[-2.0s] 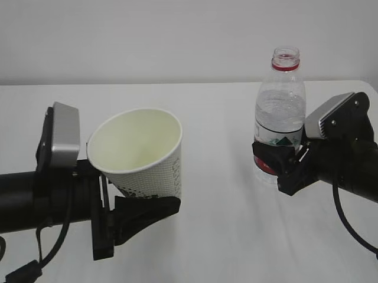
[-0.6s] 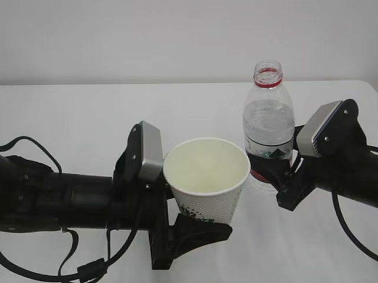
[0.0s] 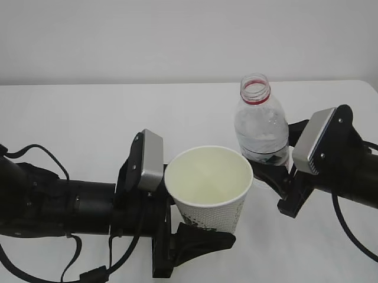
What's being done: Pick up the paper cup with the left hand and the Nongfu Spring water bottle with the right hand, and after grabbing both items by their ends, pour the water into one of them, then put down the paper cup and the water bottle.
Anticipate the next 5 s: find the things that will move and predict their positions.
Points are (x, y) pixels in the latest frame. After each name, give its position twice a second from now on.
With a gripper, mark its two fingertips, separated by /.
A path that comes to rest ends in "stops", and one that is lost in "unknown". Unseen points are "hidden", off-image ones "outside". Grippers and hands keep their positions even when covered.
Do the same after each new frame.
white paper cup: (209, 190) (209, 194) (210, 198) (210, 198) (210, 198) (210, 200) (210, 202) stops
clear plastic water bottle: (262, 130) (262, 128) (262, 125) (266, 118) (269, 113) (268, 114) (267, 114) (267, 115) (265, 119) (264, 123) (262, 127)
robot's left gripper: (221, 201)/(230, 238) (222, 205)/(230, 243) (222, 208)/(230, 246) (223, 207)/(230, 247) (223, 207)/(230, 246) (223, 208)/(230, 247) (223, 209)/(230, 248) (223, 212)/(229, 252) stops
robot's right gripper: (246, 161)/(262, 134) (245, 157)/(260, 128) (248, 152)/(263, 122) (251, 140)/(267, 110) (256, 135)/(274, 105) (256, 132)/(273, 101) (256, 131)/(274, 101) (256, 133)/(272, 101) stops

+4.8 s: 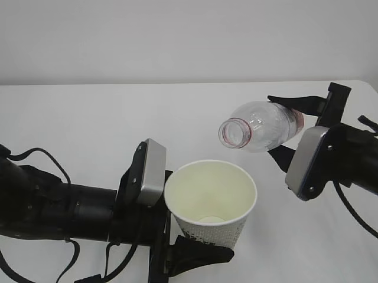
white paper cup: (210, 203) (210, 203) (209, 192) (207, 175) (214, 180) (222, 188) (225, 187) (225, 188) (226, 194) (226, 200) (226, 200)
clear plastic water bottle: (263, 126) (262, 128) (265, 118) (272, 103) (273, 95) (273, 88) stops
robot's left gripper: (224, 213)/(229, 251) (224, 213)/(229, 251) (224, 206)/(231, 244) (227, 185)/(234, 224) (237, 204)/(244, 248) (234, 203)/(242, 246) (235, 198)/(244, 238) (236, 197)/(244, 238) (237, 204)/(244, 248) (238, 211)/(243, 256) (238, 211)/(243, 256)
robot's right gripper: (258, 133)/(270, 100) (259, 133)/(270, 100) (261, 123)/(273, 89) (265, 105)/(281, 68) (268, 96)/(285, 57) (267, 91)/(284, 52) (267, 83)/(283, 43) stops

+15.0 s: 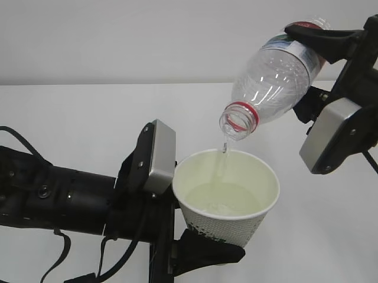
clear plastic water bottle: (275, 78) (275, 78) (275, 77) (275, 77) (275, 77) (275, 77) (277, 73) (279, 69) (283, 62) (288, 55) (293, 51)
robot's right gripper: (275, 71)/(290, 33) (275, 70)/(290, 31) (275, 69)/(291, 30) (275, 69)/(291, 30) (275, 69)/(291, 30) (275, 69)/(291, 30) (274, 69)/(292, 29) (274, 69)/(293, 29) (273, 69)/(294, 29) (272, 69)/(296, 29) (272, 69)/(299, 31)

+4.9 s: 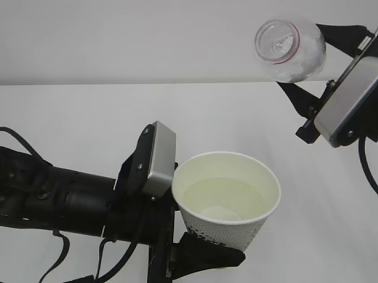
white paper cup: (226, 202) (226, 202) (226, 202) (226, 202) (226, 202) (226, 201) (226, 199) (226, 199) (226, 199) (226, 196) (223, 184)
clear plastic water bottle: (291, 50) (301, 52) (311, 53) (321, 51) (332, 45) (340, 48) (345, 59) (348, 67) (341, 89) (351, 94) (352, 95)
robot's left gripper: (233, 212)/(240, 253) (233, 212)/(240, 253) (233, 212)/(240, 253) (234, 212)/(240, 253) (234, 212)/(240, 253) (234, 212)/(240, 253) (234, 209)/(241, 250) (234, 209)/(241, 250) (234, 209)/(241, 249) (234, 207)/(241, 247) (233, 201)/(242, 239)
robot's right gripper: (272, 68)/(298, 29) (273, 67)/(302, 31) (280, 79)/(310, 47) (286, 83)/(317, 56) (296, 75)/(328, 53) (306, 77)/(339, 61) (310, 88)/(343, 76) (317, 95)/(349, 85) (308, 119)/(338, 111) (320, 122)/(350, 117) (323, 120)/(354, 116)

